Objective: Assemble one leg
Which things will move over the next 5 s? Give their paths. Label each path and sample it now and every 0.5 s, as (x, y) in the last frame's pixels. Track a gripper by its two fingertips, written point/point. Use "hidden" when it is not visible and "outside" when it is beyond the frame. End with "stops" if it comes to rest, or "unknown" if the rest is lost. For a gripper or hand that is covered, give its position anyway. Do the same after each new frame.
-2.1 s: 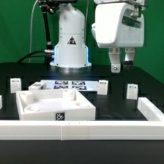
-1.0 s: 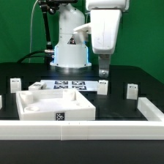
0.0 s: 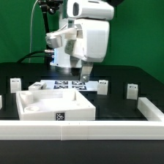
white square tabletop: (54, 105) (54, 105) (54, 105) (54, 105) (54, 105) (53, 105) (56, 106) (81, 107) (102, 109) (114, 110) (115, 110)
gripper: (80, 81)/(73, 76) (75, 83)/(68, 77) (60, 88)/(55, 81) (57, 95)/(54, 87) (55, 100)/(53, 91) (54, 97)/(53, 94) (54, 96)/(54, 95) (83, 96)/(83, 96) (106, 100)/(106, 99) (114, 102)/(113, 101) (114, 104)/(112, 100)

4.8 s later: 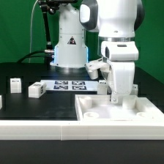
gripper: (114, 102)/(113, 101) (116, 106)/(111, 98) (116, 104)/(111, 96) (120, 82)/(116, 77) (113, 83)/(119, 79) (115, 83)/(132, 80) (117, 83)/(138, 81) (118, 84)/(143, 82) (121, 83)/(145, 83) (118, 82)/(142, 82) (122, 82)/(145, 82)

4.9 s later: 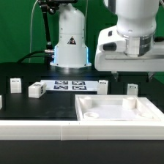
white table leg with markers: (132, 91) (132, 91) (132, 91) (132, 91) (132, 91) (130, 81) (129, 70) (129, 65) (130, 64) (133, 67) (134, 69)
gripper: (121, 81)/(145, 81) (121, 87)/(144, 88) (119, 93)/(142, 94) (121, 93)/(143, 94) (127, 93)/(137, 94) (125, 86)/(135, 86) (124, 71)/(134, 72) (124, 69)/(135, 69) (124, 62)/(136, 61) (126, 65)/(139, 63) (129, 64)/(141, 62)

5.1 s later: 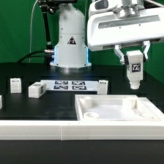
white table leg with markers: (135, 69) (141, 74) (146, 75) (148, 80) (146, 89) (146, 96) (147, 100) stops
gripper: (129, 63)/(141, 62) (135, 68)/(148, 67) (142, 69)/(154, 68) (142, 74)/(155, 73) (140, 83)/(153, 82) (140, 88)/(154, 87) (141, 95)/(155, 94) (136, 96)/(155, 95) (131, 97)/(160, 95) (133, 89)/(163, 86) (131, 92)/(160, 88)

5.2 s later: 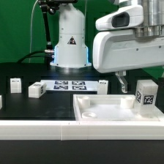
gripper: (130, 92)/(160, 87) (133, 91)/(156, 87) (138, 90)/(151, 88) (139, 89)/(153, 90) (144, 89)/(156, 91) (141, 88)/(161, 93) (130, 87)/(163, 89) (128, 90)/(161, 89) (132, 91)/(156, 89) (137, 90)/(151, 89) (138, 91)/(153, 92)

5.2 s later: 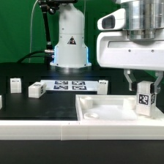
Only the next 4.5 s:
gripper: (138, 91)/(152, 93) (139, 90)/(147, 93) (137, 90)/(145, 94) (132, 89)/(159, 95) (134, 92)/outside (134, 94)/outside (133, 94)/outside (141, 94)/(156, 93) (139, 93)/(154, 94) (139, 93)/(150, 95)

